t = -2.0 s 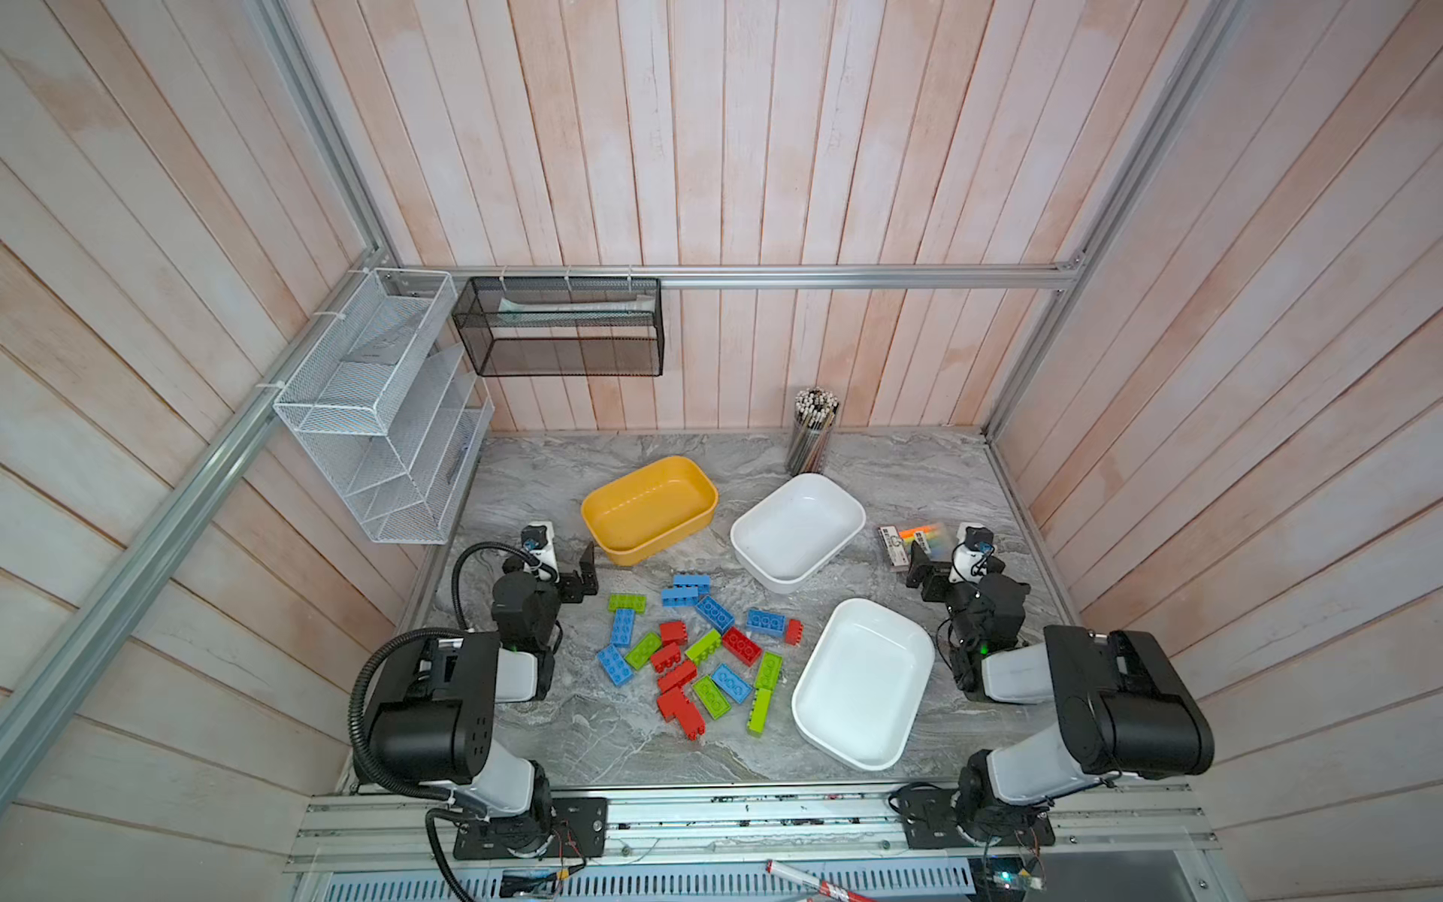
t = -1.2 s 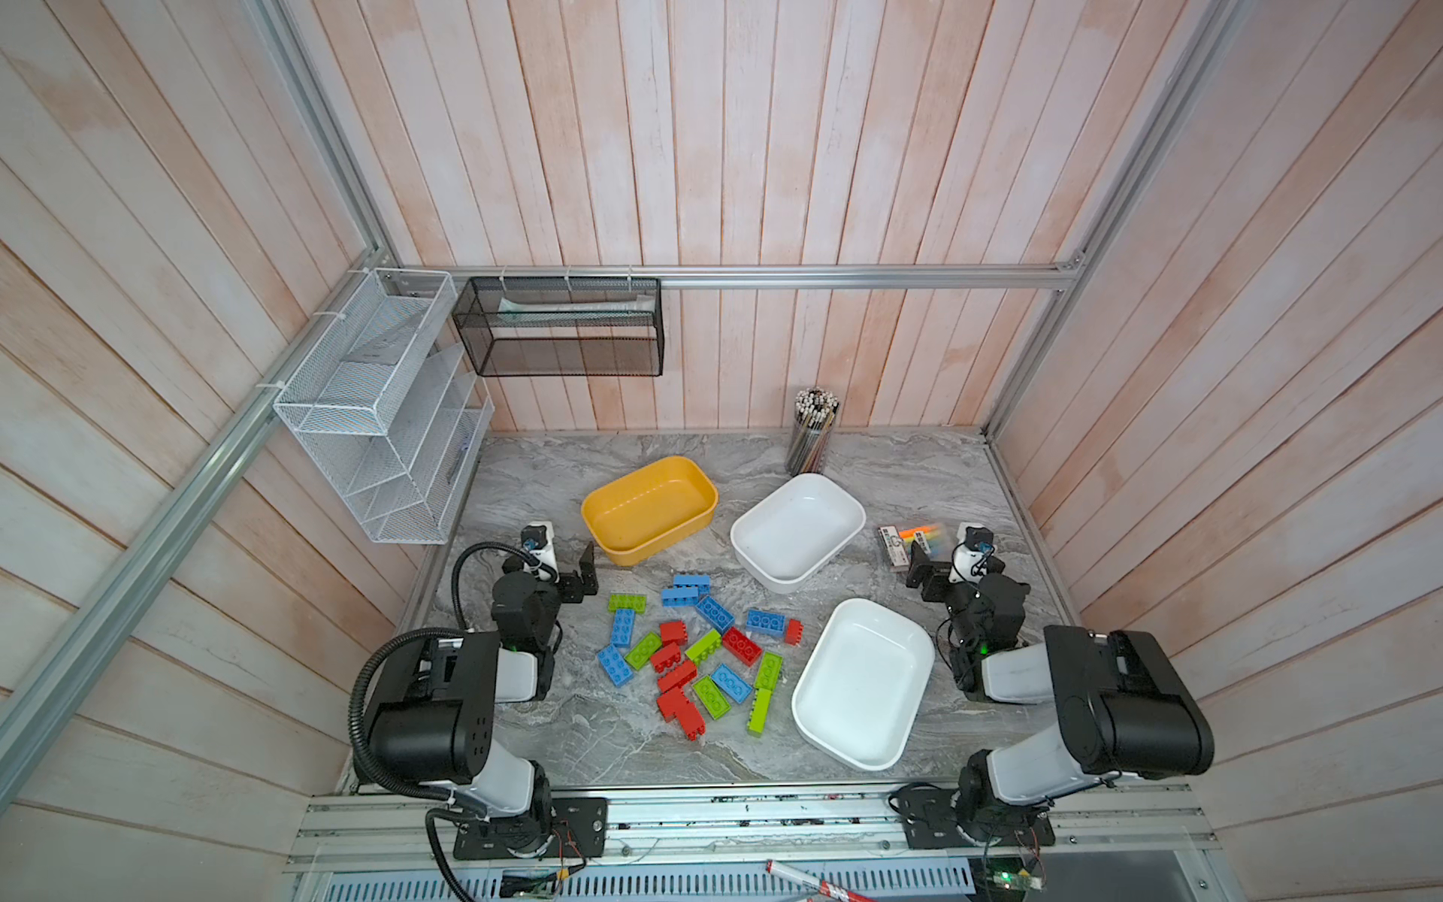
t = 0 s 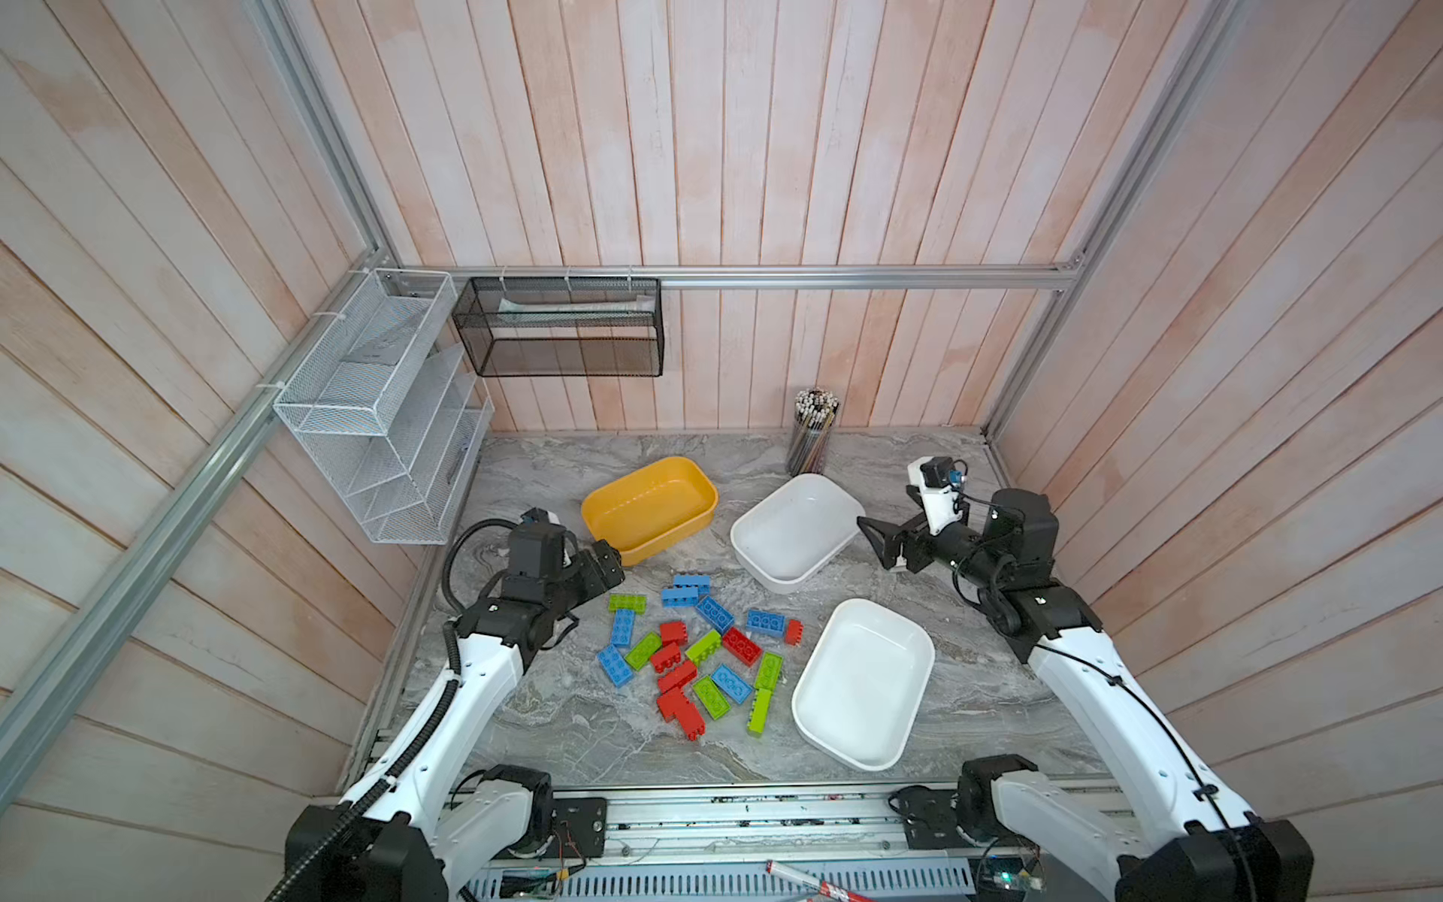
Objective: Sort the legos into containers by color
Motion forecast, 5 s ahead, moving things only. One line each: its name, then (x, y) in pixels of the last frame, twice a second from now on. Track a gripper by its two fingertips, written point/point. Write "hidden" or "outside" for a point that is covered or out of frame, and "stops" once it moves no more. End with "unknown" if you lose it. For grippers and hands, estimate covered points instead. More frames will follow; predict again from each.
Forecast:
blue lego brick: (622, 629) (622, 629) (622, 629) hidden hidden hidden hidden (620, 530) stops
robot's left gripper: (568, 581)/(617, 555) (582, 608)/(620, 569) (598, 610)/(644, 598) (606, 627)/(638, 628) (615, 630)/(631, 630) (621, 559)/(639, 559) (630, 510)/(645, 513) (613, 521)/(634, 528) (599, 515)/(643, 515) (601, 622)/(638, 593) (613, 625)/(637, 587)
robot's right gripper: (858, 520)/(905, 491) (812, 556)/(849, 521) (810, 562)/(846, 527) (811, 569)/(848, 534) (813, 573)/(849, 539) (805, 565)/(837, 529) stops

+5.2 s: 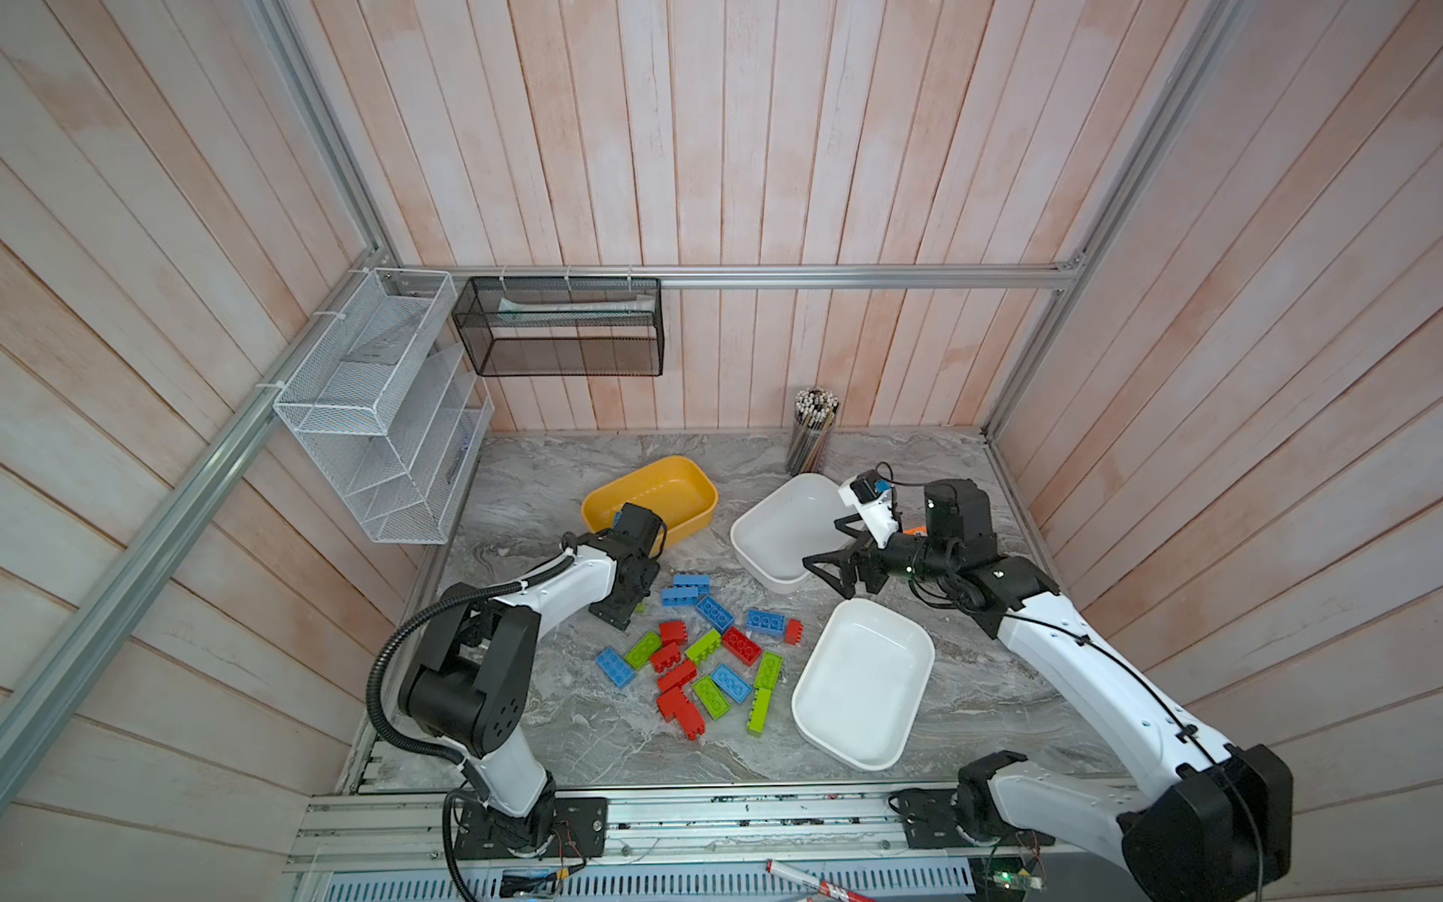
green lego brick: (627, 602) hidden hidden (622, 598) hidden hidden hidden (769, 543) stops
robot's left gripper: (619, 614)/(640, 577) (618, 617)/(636, 586) (618, 619)/(629, 600) (605, 619)/(616, 605) (661, 554)/(678, 546) (759, 522)/(775, 523) (756, 517)/(790, 528) (694, 511)/(745, 522) (583, 638)/(634, 618) (582, 678)/(619, 653) (598, 680)/(618, 666)
robot's right gripper: (805, 561)/(835, 526) (807, 564)/(837, 530) (809, 570)/(837, 537) (810, 570)/(838, 538) (818, 552)/(847, 521) (831, 534)/(863, 505) (841, 533)/(875, 505) (839, 541)/(871, 511) (824, 561)/(850, 529) stops

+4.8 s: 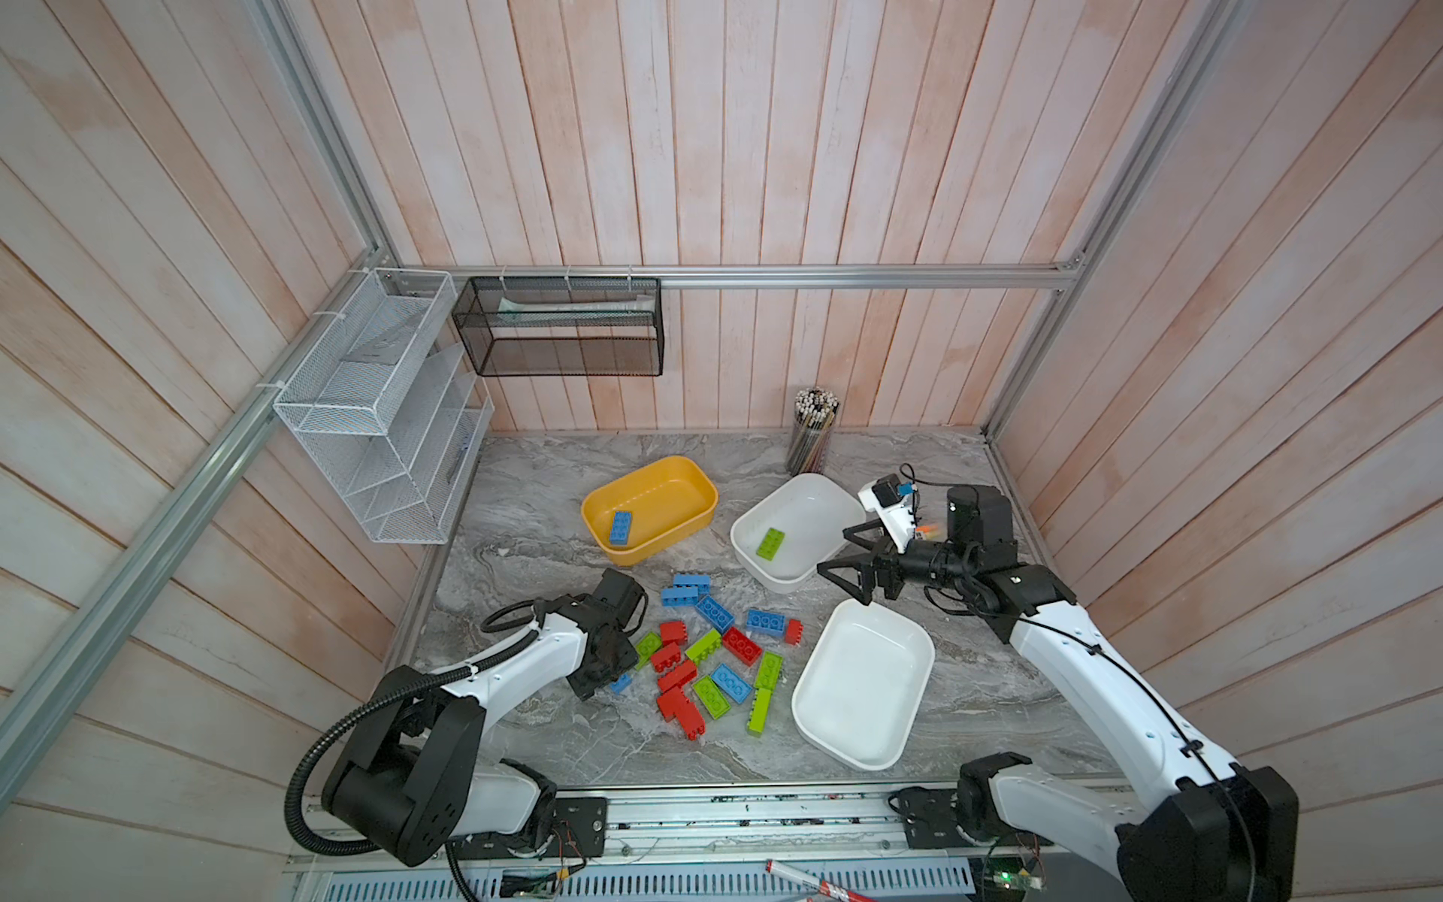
blue lego brick: (613, 674) (609, 658) hidden (648, 522) (649, 523) (649, 523) (649, 523) (649, 523) (649, 523) hidden (649, 523)
green lego brick: (643, 649) (643, 649) (643, 649) (643, 649) (643, 649) (643, 649) (643, 649) (647, 645) (660, 619) (724, 536) hidden
robot's left gripper: (591, 682)/(619, 663) (600, 653)/(617, 643) (629, 511)/(646, 509) (640, 512)/(665, 513) (630, 508)/(670, 520) (619, 616)/(651, 643) (619, 640)/(643, 672) (632, 643)/(646, 664) (641, 618)/(651, 630) (715, 525)/(727, 534) (778, 532)/(791, 539)

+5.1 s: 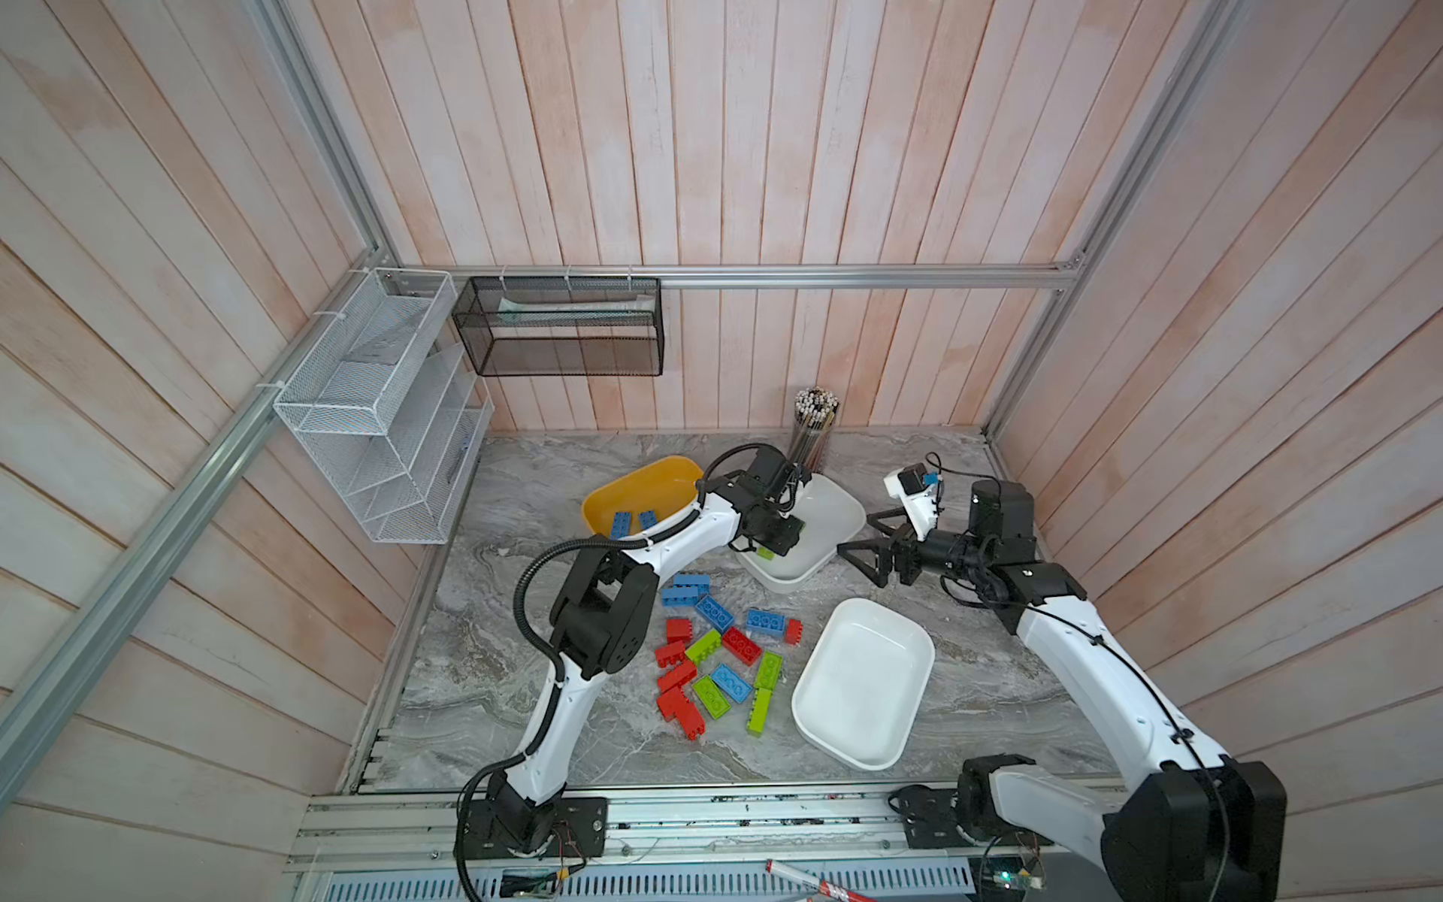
blue lego brick: (690, 582) (690, 582) hidden (690, 582) (690, 582) hidden (692, 580) hidden (699, 485) hidden hidden
robot's left gripper: (782, 532)/(796, 540) (759, 529)/(790, 547) (668, 576)/(694, 602) (666, 578)/(683, 606) (688, 559)/(701, 584) (694, 564)/(705, 586) (689, 561)/(698, 581) (692, 566)/(697, 576) (697, 482)/(705, 491) (659, 483)/(668, 490) (639, 482)/(656, 496)

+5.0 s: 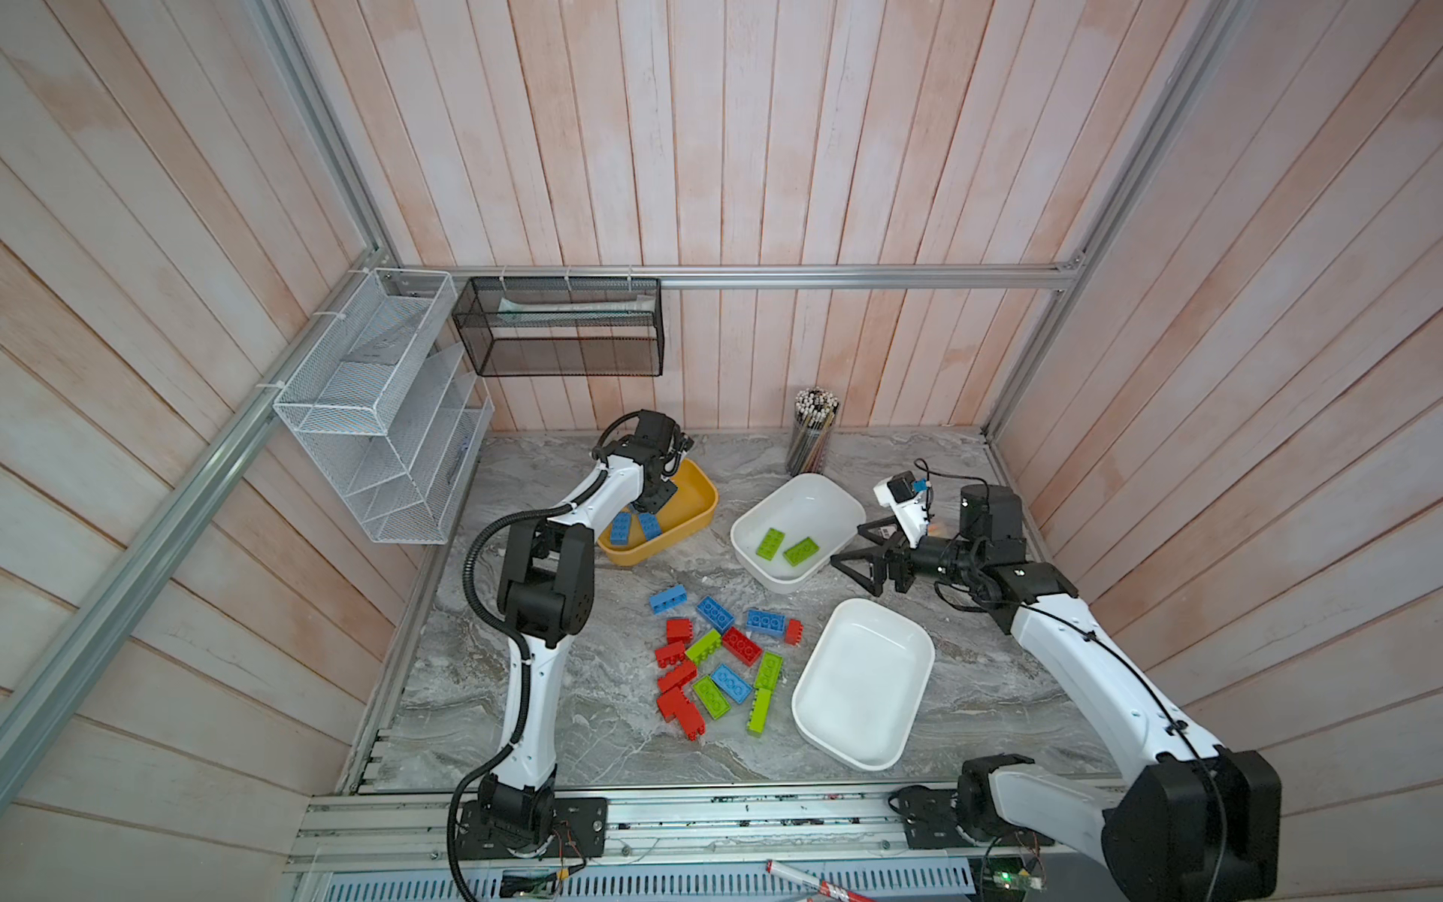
blue lego brick: (667, 598) (667, 598) (667, 598) (667, 598) hidden hidden (647, 505) (647, 505) hidden (647, 505) (647, 505)
robot's left gripper: (639, 482)/(657, 498) (661, 513)/(688, 535) (663, 572)/(687, 596) (666, 587)/(674, 597) (675, 514)/(684, 522) (643, 496)/(651, 504) (638, 481)/(656, 499) (652, 508)/(681, 533) (665, 605)/(702, 618) (662, 630)/(700, 631) (663, 631)/(692, 633)

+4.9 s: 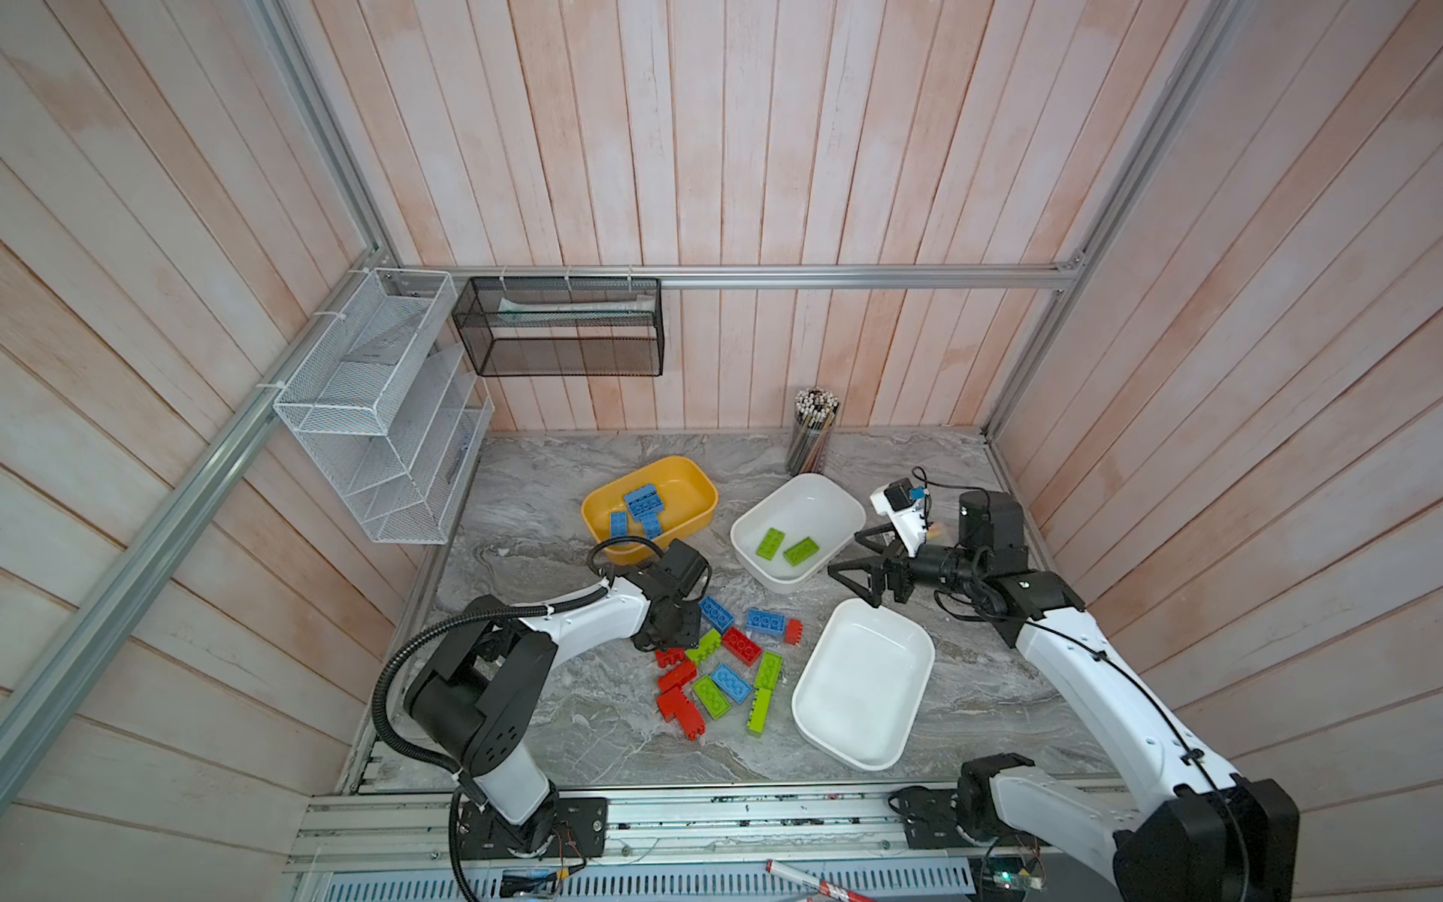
red lego brick: (670, 654) (670, 654) (670, 654) hidden hidden hidden (670, 654) hidden hidden hidden (791, 627)
robot's left gripper: (661, 633)/(692, 635) (667, 625)/(690, 627) (752, 606)/(775, 613) (845, 673)/(867, 688) (834, 667)/(863, 688) (780, 640)/(819, 670) (662, 617)/(691, 643) (657, 637)/(673, 663) (664, 643)/(674, 660) (673, 632)/(680, 643) (796, 624)/(802, 637)
robot's right gripper: (830, 569)/(855, 539) (830, 570)/(856, 540) (844, 568)/(872, 542) (867, 564)/(902, 546) (868, 565)/(903, 547) (855, 567)/(887, 546) (843, 571)/(872, 545) (841, 572)/(870, 548) (840, 577)/(868, 553) (842, 579)/(870, 555) (855, 568)/(886, 546)

